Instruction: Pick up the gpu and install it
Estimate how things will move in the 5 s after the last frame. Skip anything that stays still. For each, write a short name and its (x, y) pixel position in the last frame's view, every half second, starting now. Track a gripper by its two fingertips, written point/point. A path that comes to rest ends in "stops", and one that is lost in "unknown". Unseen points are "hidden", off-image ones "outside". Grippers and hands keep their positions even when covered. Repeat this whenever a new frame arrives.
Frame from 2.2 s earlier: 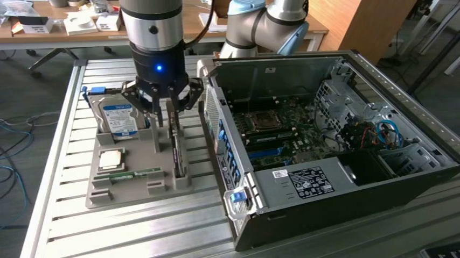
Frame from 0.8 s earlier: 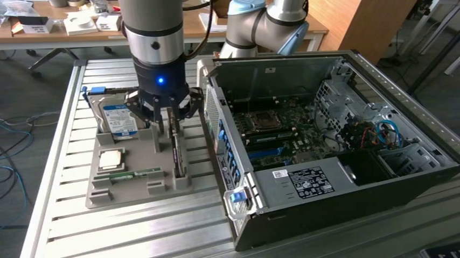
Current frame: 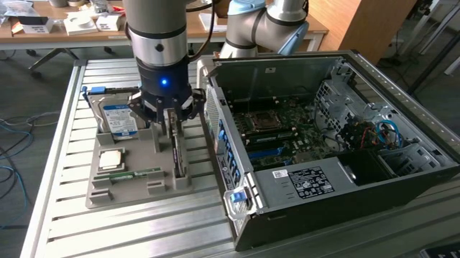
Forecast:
gripper: (181, 132)/(168, 134) (181, 134)/(168, 135) (181, 134)/(168, 135) (183, 133)/(166, 135) (183, 135)/(166, 137) (184, 138)/(167, 140) (184, 140)/(167, 142) (184, 142)/(167, 144) stops

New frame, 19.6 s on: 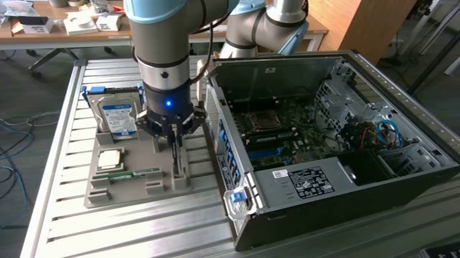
graphics card: (176, 148) (175, 142) (174, 134) (173, 127) (172, 119) (172, 113) (172, 106) (172, 98) (171, 90) (171, 85) (171, 83)
gripper: (181, 145)/(174, 146) (181, 140)/(173, 141) (180, 133)/(172, 134) (179, 125)/(171, 126) (179, 118)/(170, 119) (178, 111)/(169, 112) (178, 105)/(169, 106) (178, 98)/(168, 99) (177, 91)/(168, 92) (177, 85)/(167, 86) (177, 83)/(167, 84)

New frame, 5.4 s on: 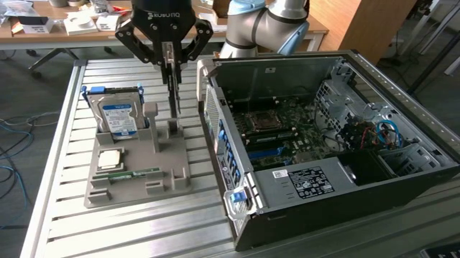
graphics card: (172, 82) (180, 81) (189, 80) (200, 80) (210, 79) (221, 79) (231, 79) (240, 78) (250, 78) (262, 77) (271, 77)
gripper: (178, 83)/(168, 83) (184, 82)/(174, 83) (192, 81)/(182, 82) (201, 80)/(192, 81) (211, 79)/(202, 80) (221, 78)/(211, 79) (231, 77)/(221, 78) (241, 76)/(232, 77) (251, 75)/(242, 76) (261, 74)/(252, 75) (270, 73)/(262, 74)

